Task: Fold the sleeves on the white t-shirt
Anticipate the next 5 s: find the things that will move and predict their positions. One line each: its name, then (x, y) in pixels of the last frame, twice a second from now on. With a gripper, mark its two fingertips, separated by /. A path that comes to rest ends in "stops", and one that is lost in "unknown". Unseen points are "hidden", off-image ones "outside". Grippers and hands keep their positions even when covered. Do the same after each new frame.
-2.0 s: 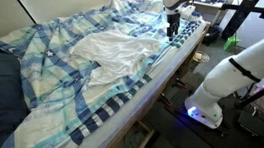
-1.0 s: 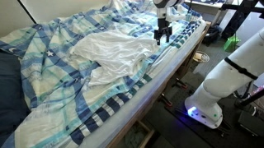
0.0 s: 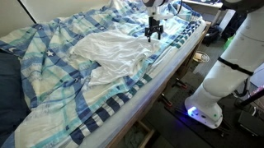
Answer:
gripper: (159, 40)/(150, 42) (158, 40)/(149, 42) (155, 41)/(149, 43) (151, 40)/(150, 40) (146, 38)/(146, 38) (143, 36)/(143, 36) (144, 35)/(144, 36) (140, 41)/(140, 42) (133, 44)/(132, 45) (128, 48)/(127, 48) (137, 38)/(132, 42)

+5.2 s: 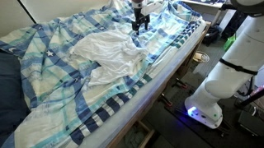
gripper: (145, 30)/(138, 35) (165, 20)/(155, 25) (156, 22)/(148, 30) (152, 24)/(146, 33) (145, 26)/(140, 34) (122, 31)/(122, 42) (109, 39)/(112, 50) (106, 43)/(109, 54) (94, 62)/(98, 72) (91, 73)/(95, 83) (92, 79)/(96, 88)

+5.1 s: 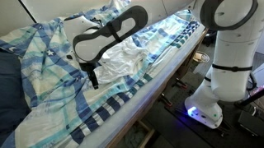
gripper: (92, 79)/(96, 88) (95, 81)/(98, 87) (95, 82)/(96, 83) (94, 80)/(95, 83) (95, 82)/(95, 82) (93, 80)/(94, 81) (94, 80)/(94, 80) (92, 75)/(93, 76) (90, 68)/(90, 69) (93, 70)/(93, 71) (100, 71)/(100, 71)

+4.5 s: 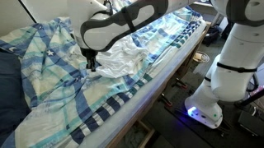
gripper: (94, 71)/(94, 71) (101, 71)/(101, 71) (107, 68)/(107, 68) (107, 67)/(106, 68) (105, 61)/(105, 62) (108, 61)/(107, 61) (115, 63)/(115, 63) (118, 61)/(118, 62) (119, 58)/(119, 59) (121, 53)/(121, 53) (124, 57)/(124, 57)

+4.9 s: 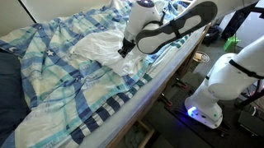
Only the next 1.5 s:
gripper: (123, 56)/(123, 56) (129, 58)/(129, 58) (131, 57)/(128, 59) (132, 50)/(123, 55)

